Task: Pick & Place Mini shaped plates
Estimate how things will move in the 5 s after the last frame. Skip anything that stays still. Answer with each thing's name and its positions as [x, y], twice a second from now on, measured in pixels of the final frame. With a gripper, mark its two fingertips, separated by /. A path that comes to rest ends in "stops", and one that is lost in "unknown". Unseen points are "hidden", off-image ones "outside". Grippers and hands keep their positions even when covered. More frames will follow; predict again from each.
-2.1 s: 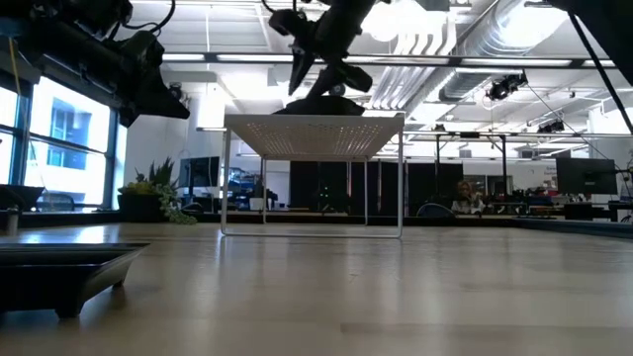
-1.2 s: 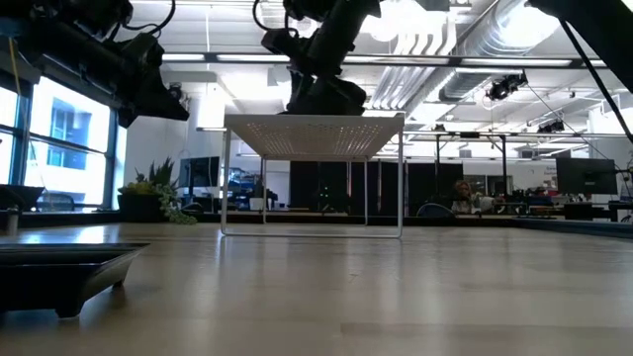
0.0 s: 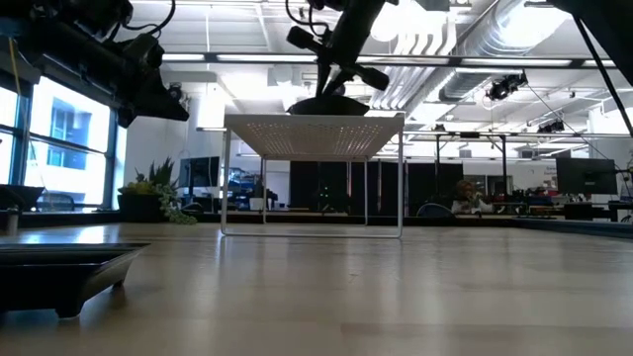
robot's left gripper: [188, 117]/[188, 117] [188, 116]/[188, 116] [188, 117]/[188, 117] [185, 120]/[185, 120] [181, 121]/[181, 121] [151, 128]/[151, 128] [124, 157]/[121, 150] [88, 222]/[71, 208] [51, 255]/[31, 244] [50, 273]/[30, 265] [37, 264]/[30, 260]
robot's right gripper: [317, 104]/[317, 105] [319, 111]/[319, 111] [314, 107]/[323, 112] [292, 71]/[292, 71] [347, 23]/[347, 23] [401, 0]/[401, 0] outside outside stops

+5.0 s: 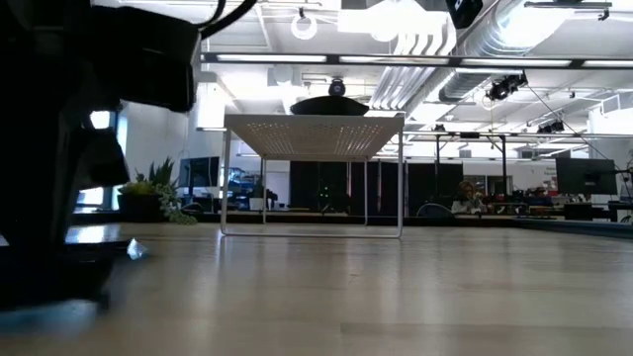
black rectangular footed dish: [50, 274] [231, 85] [299, 66] hidden hidden hidden hidden hidden hidden hidden hidden
robot's left gripper: [37, 264]/[30, 260] [182, 90]/[182, 90] [297, 39]/[297, 39] [285, 84]/[285, 84] [289, 106]/[289, 106] [288, 114]/[292, 110] [289, 92]/[290, 91] [280, 91]/[280, 91] [244, 86]/[244, 86] [239, 91]/[239, 91] [196, 95]/[196, 95]
robot's right gripper: outside outside outside outside outside outside outside outside [430, 25]/[430, 25] [437, 63]/[437, 64] [471, 60]/[471, 60]

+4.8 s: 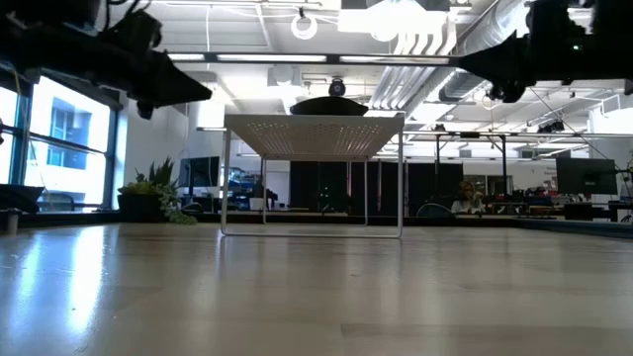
robot's left gripper: [215, 95]/[215, 95] [174, 103]/[174, 103] [175, 112]/[175, 112] [177, 124]/[177, 124] stops
robot's right gripper: [454, 63]/[454, 64] [482, 67]/[482, 68] [481, 84]/[481, 85] [480, 108]/[480, 108] stops

